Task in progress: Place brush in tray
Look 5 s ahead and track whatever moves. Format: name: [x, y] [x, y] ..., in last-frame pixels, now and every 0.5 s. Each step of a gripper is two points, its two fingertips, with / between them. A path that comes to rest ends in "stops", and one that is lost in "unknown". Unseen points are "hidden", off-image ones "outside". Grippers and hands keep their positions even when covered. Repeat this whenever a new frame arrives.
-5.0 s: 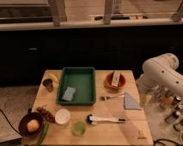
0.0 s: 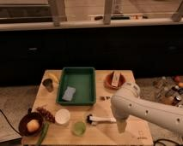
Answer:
robot's right gripper: [121, 132]/[112, 109] [119, 130]/[111, 108] [120, 129]/[111, 107] [120, 128]/[111, 107] [120, 128]/[110, 108] [120, 129]/[110, 108] [119, 130]/[110, 110] [119, 131]/[109, 111] [119, 132]/[109, 112] [119, 132]/[109, 113] [118, 133]/[109, 114]

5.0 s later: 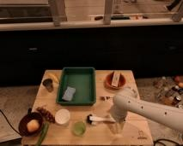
robot's right gripper: [118, 133]/[109, 114] [118, 133]/[108, 114] [118, 134]/[108, 115] [118, 135]/[108, 115] [118, 135]/[108, 115] [118, 136]/[108, 116] [118, 137]/[109, 117] [119, 137]/[110, 118] [120, 138]/[110, 118] stops

